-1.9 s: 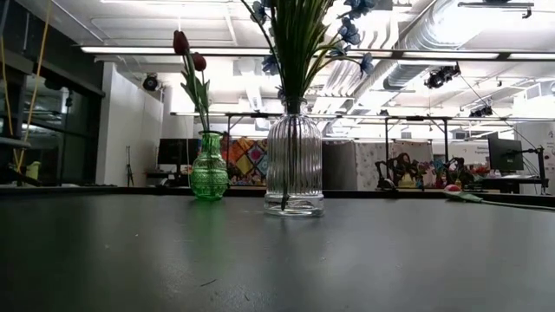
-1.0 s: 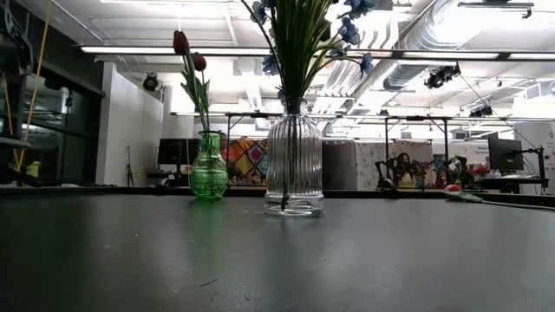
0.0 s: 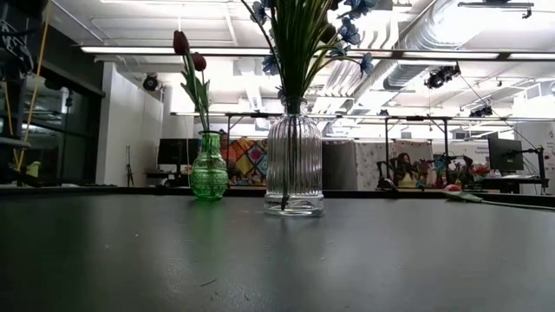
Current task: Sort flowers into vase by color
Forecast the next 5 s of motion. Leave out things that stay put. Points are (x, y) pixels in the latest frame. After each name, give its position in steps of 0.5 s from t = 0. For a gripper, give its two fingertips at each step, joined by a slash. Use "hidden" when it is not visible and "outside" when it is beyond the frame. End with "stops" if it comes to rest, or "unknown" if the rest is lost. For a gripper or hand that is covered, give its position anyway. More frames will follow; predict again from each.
red tulip with green stem: (475, 198) (475, 198) (475, 198) (475, 198) (475, 198) (475, 198) (475, 198) (475, 198) (475, 198) (460, 198) hidden
left gripper: (28, 75)/(45, 4) (29, 77)/(52, 13) (29, 87)/(53, 7) (23, 100)/(49, 1) (16, 106)/(43, 0) outside (176, 22)/(193, 0) (165, 20)/(182, 0) (162, 20)/(179, 0) outside outside
right gripper: (323, 42)/(318, 5) (323, 42)/(318, 6) (323, 42)/(318, 6) (320, 40)/(326, 5) (330, 45)/(345, 13) (357, 59)/(370, 50) (400, 104)/(420, 118) (453, 184)/(486, 180) (454, 199)/(485, 194) (456, 202)/(467, 200) outside

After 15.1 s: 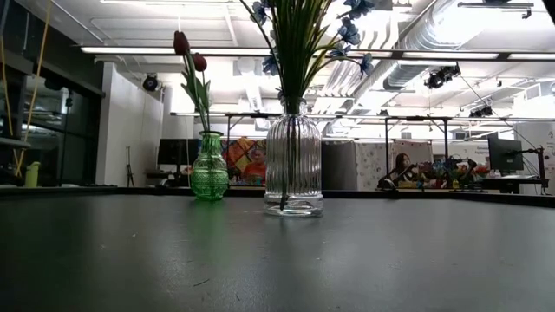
left gripper: outside outside outside outside outside outside (120, 12)/(130, 0) (120, 66)/(126, 0) (120, 86)/(142, 13) (116, 92)/(140, 20) (113, 98)/(139, 28)

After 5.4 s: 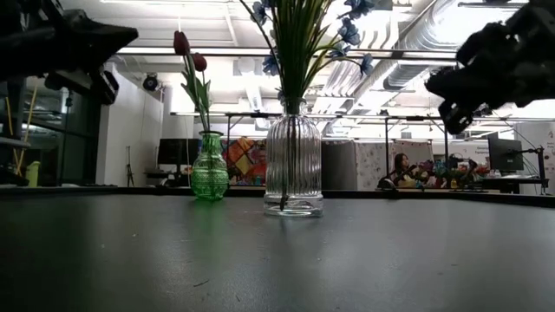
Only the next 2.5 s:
left gripper: (110, 102)/(137, 34) (108, 112)/(140, 47) (108, 117)/(142, 55) stops
right gripper: (451, 133)/(426, 85) (461, 112)/(441, 54) (463, 119)/(442, 64) (464, 122)/(441, 69) stops

